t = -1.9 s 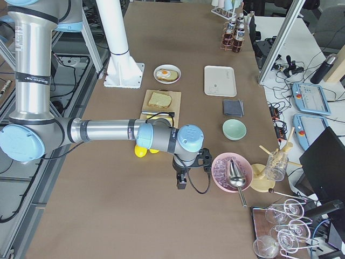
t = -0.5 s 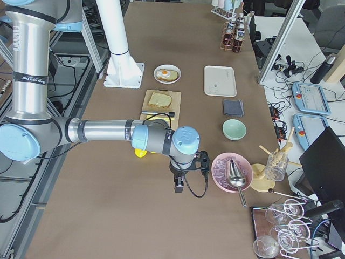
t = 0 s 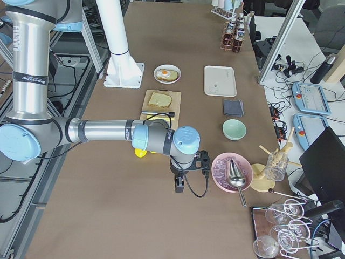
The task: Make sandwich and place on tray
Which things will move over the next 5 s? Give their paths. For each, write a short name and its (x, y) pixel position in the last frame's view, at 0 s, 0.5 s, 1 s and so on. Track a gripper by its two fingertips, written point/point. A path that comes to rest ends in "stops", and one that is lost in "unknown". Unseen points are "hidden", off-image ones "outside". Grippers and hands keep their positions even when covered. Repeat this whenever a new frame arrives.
robot's left gripper: outside outside outside outside outside outside outside outside outside outside outside/(205, 3)
robot's right gripper: (176, 168)/(178, 188) (177, 167)/(179, 187) (179, 165)/(180, 185) (179, 165)/(180, 184) (179, 165)/(180, 184) (179, 164)/(181, 184) (180, 162)/(182, 182) (191, 155)/(196, 174) (200, 144)/(207, 162) (201, 133)/(207, 151) (200, 128)/(205, 146)

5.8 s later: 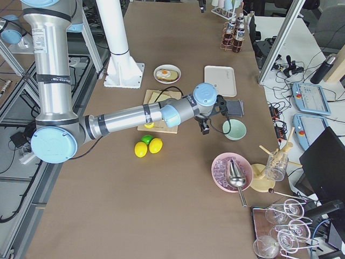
plain bread slice: (160, 100) (160, 100) (160, 100) (160, 100) (160, 100) (160, 100) (160, 100) (160, 100) (160, 99) (161, 98) (163, 88)
robot's left gripper: (204, 9)/(203, 12) (202, 14)/(201, 16) (199, 19)/(198, 21) (193, 24)/(194, 26) stops
robot's right gripper: (197, 114)/(202, 130) (195, 99)/(198, 114) (184, 91)/(184, 106) (169, 93)/(167, 107) (161, 93)/(161, 106) (160, 94)/(159, 106) (160, 98)/(159, 106) (159, 99)/(158, 108) (159, 102)/(158, 109) (160, 102)/(160, 104) (162, 93)/(162, 94)

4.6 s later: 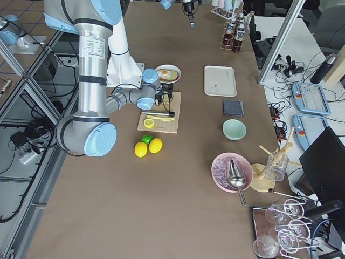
plain bread slice: (161, 98) (164, 85) (165, 79) (166, 76) (167, 74) (167, 73) hidden hidden hidden hidden hidden
robot's left gripper: (192, 25)/(193, 27) (193, 25)/(193, 27) (193, 25)/(193, 28) (193, 25)/(193, 28) (193, 26)/(194, 28) (194, 27)/(194, 29) (194, 27)/(194, 29) (194, 30)/(194, 31) (186, 41)/(187, 42) (174, 52)/(174, 53) (170, 59)/(170, 61)
robot's right gripper: (161, 101)/(161, 102) (163, 89)/(163, 90) (168, 73)/(167, 74) (165, 71)/(165, 72) (165, 71)/(165, 72) (165, 74)/(165, 74) (167, 68)/(166, 77) (174, 61)/(171, 74) (189, 66)/(185, 79) (196, 74)/(193, 87) (196, 76)/(193, 89)

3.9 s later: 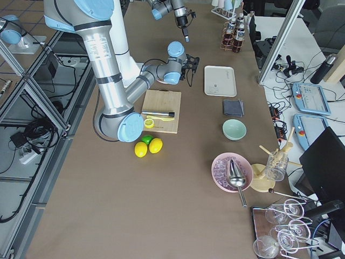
plain bread slice: hidden hidden hidden (167, 72) (167, 72) (167, 72) (167, 71) (168, 70) (168, 68) (181, 67) (195, 65)
white plate with egg toast: (167, 74) (167, 74) (167, 74) (167, 74) (167, 74) (167, 74) (167, 73) (168, 72) (168, 70) (181, 69) (195, 67)
robot's left gripper: (188, 39)/(188, 40) (176, 50)/(176, 52) (170, 58)/(170, 60) (170, 62)/(170, 63) (169, 64)/(169, 66) (169, 65)/(169, 67) (169, 66)/(169, 66) (169, 66)/(169, 66) (170, 63)/(170, 63) (177, 59)/(177, 60) (189, 58)/(189, 58)
robot's right gripper: (187, 65)/(183, 78) (195, 73)/(192, 86) (196, 76)/(193, 89) stops

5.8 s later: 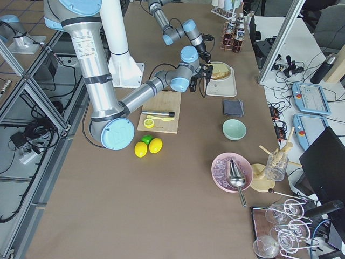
plain bread slice: (218, 69) (219, 72) (220, 75) stops
white plate with egg toast: (218, 71) (219, 74) (219, 77) stops
robot's left gripper: (210, 64)/(210, 64) (212, 68)/(213, 69) (213, 70)/(213, 70) (213, 64)/(219, 66) (212, 56)/(217, 58) (209, 45)/(212, 48) (207, 40)/(209, 42) (204, 30)/(203, 33) (204, 19)/(202, 22) (202, 6)/(199, 9) outside/(195, 1)
robot's right gripper: (198, 77)/(194, 90) (198, 77)/(195, 90) (200, 77)/(196, 91) (201, 77)/(197, 90) (202, 76)/(199, 89) (206, 78)/(203, 92) (201, 85)/(199, 98) (196, 106)/(197, 120) (193, 126)/(195, 140) (189, 146)/(194, 162) (183, 155)/(188, 172)

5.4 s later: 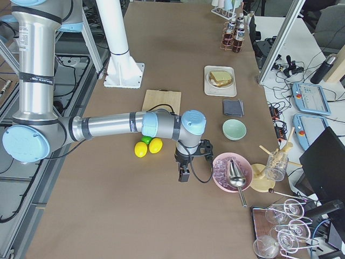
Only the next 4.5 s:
robot's right gripper: (178, 162)/(181, 179) (176, 164)/(178, 183) (174, 164)/(175, 183) (174, 163)/(175, 182) (175, 163)/(176, 182) stops

